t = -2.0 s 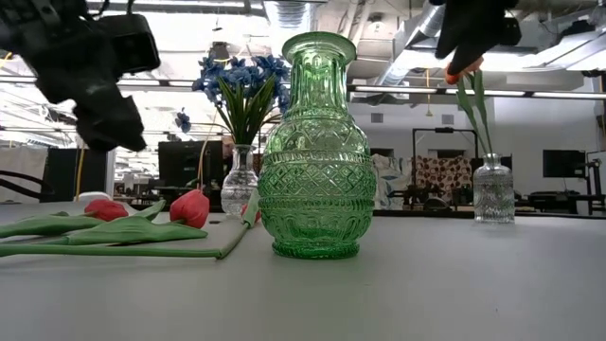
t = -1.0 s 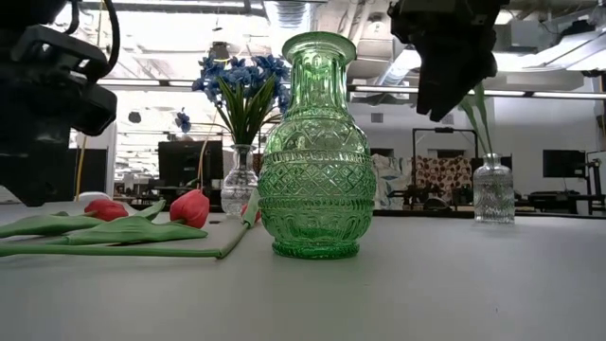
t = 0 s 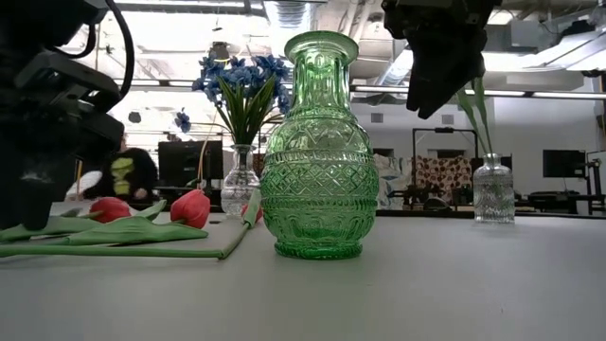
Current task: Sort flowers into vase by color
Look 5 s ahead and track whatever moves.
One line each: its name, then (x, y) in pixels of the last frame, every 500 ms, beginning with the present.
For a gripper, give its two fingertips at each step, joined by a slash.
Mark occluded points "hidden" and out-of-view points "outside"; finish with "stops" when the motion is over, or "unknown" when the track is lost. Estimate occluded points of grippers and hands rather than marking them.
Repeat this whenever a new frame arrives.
red tulip: (59, 223) (76, 224) (118, 164) (194, 87) (249, 19) (281, 8) (305, 24) (307, 45) (310, 58) (310, 66) (310, 68)
orange tulip: (99, 251) (99, 251) (118, 211) (123, 240) stops
robot's left gripper: (18, 248)/(30, 239) (40, 240)/(41, 240) (135, 157)/(135, 157) (202, 57)/(202, 57) outside outside outside outside outside (267, 14)/outside (231, 95)/(226, 81)

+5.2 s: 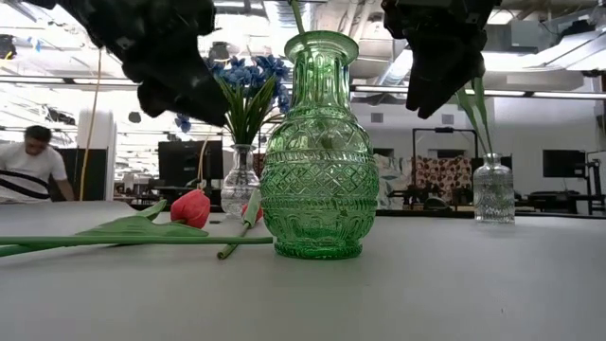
red tulip: (246, 223) (246, 223) (246, 223) (246, 223) (244, 224) (240, 225) (242, 190) (245, 146) (253, 104) (280, 68) (307, 33)
robot's left gripper: (224, 121)/(227, 110) (229, 138)/(240, 126) (230, 209)/(244, 203) (242, 218)/(257, 211) (240, 220)/(255, 213) (237, 221)/(245, 218) (247, 216)/(248, 216) (261, 174)/(261, 174) (268, 75)/(268, 75) outside outside
robot's right gripper: (412, 110)/(424, 118) (412, 110)/(424, 118) (410, 109)/(422, 118) (406, 107)/(418, 116) (405, 107)/(417, 116) (405, 107)/(418, 116) (405, 108)/(418, 116) (406, 108)/(418, 116) (405, 107)/(417, 115) (401, 105)/(414, 114) (400, 105)/(413, 114)

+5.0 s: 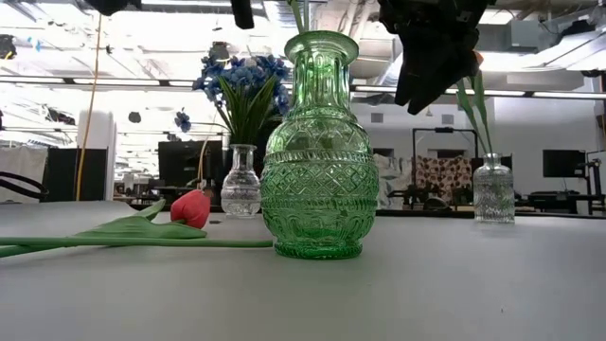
red tulip: (307, 33) (308, 48) (308, 52) (312, 60) (315, 65) (320, 98) (323, 114) stops
robot's left gripper: outside outside outside outside outside outside outside (194, 47)/(191, 25) (120, 137)/(128, 114) (121, 209)/(136, 187) (128, 247)/(145, 230)

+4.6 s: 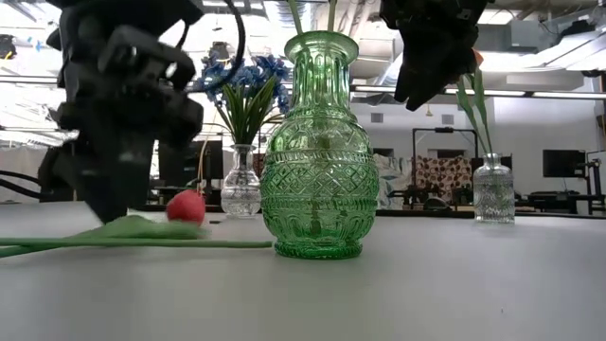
red tulip: (122, 227) (127, 227) (145, 208) (160, 178) (166, 116) hidden hidden hidden hidden (307, 26) (308, 54)
orange tulip: (123, 242) (125, 242) (119, 235) (99, 226) (46, 214) (62, 223) (76, 230) stops
robot's left gripper: (116, 225)/(132, 207) (131, 247)/(147, 232) (146, 242)/(147, 241) (192, 169)/(192, 169) (215, 60)/(215, 60) outside outside outside outside outside outside

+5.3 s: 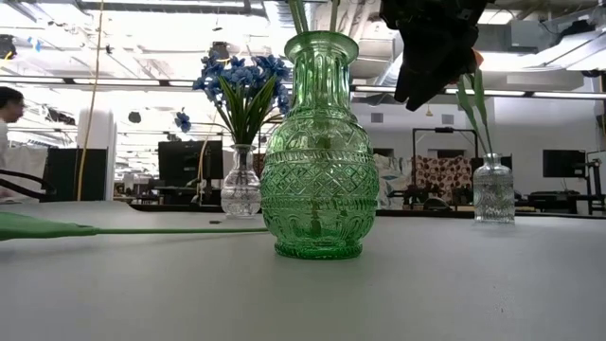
orange tulip: (76, 230) (76, 230) (76, 230) (76, 230) (76, 231) (76, 233) (76, 218) (85, 157) (114, 74) (151, 39) (177, 25)
robot's left gripper: outside outside outside (110, 103)/(97, 83) (86, 193)/(71, 181) (85, 244)/(73, 240) (80, 241)/(80, 241) (133, 154)/(133, 154) (177, 75)/(177, 74) (216, 33)/(216, 33) (221, 27)/(221, 27)
robot's right gripper: (400, 101)/(412, 110) (400, 101)/(412, 110) (400, 101)/(412, 110) (400, 101)/(412, 110) (400, 101)/(412, 110) (400, 101)/(412, 110) (400, 101)/(412, 110) (402, 101)/(412, 109) (402, 54)/(411, 66) (375, 2)/(374, 7) (375, 2)/(373, 6)

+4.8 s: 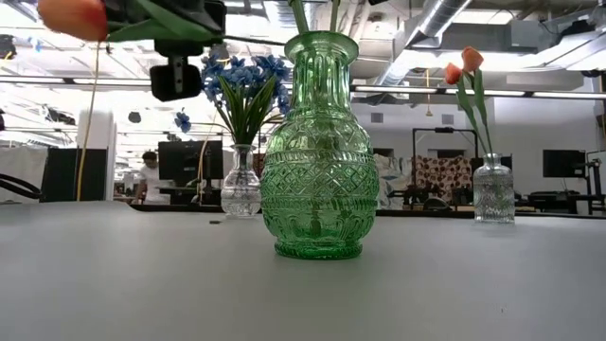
orange tulip: (166, 27) (193, 21) (221, 14) (231, 13) (229, 15) (247, 15) (345, 10) (425, 12) hidden hidden (392, 9)
robot's left gripper: (216, 35)/(216, 35) (243, 7)/(243, 7) (251, 14)/(251, 14) (254, 10)/(254, 10) (260, 16)/(260, 16) (265, 28)/(262, 9) (265, 29)/(257, 1) (274, 1)/outside (284, 13)/outside outside outside
robot's right gripper: (374, 2)/(372, 4) (378, 7)/(372, 5) (376, 12)/(365, 12) (358, 68)/(349, 59) (353, 62)/(352, 61) (353, 61)/(352, 60) (381, 38)/(381, 38) (398, 22)/(398, 22) outside outside (354, 1)/(355, 1)

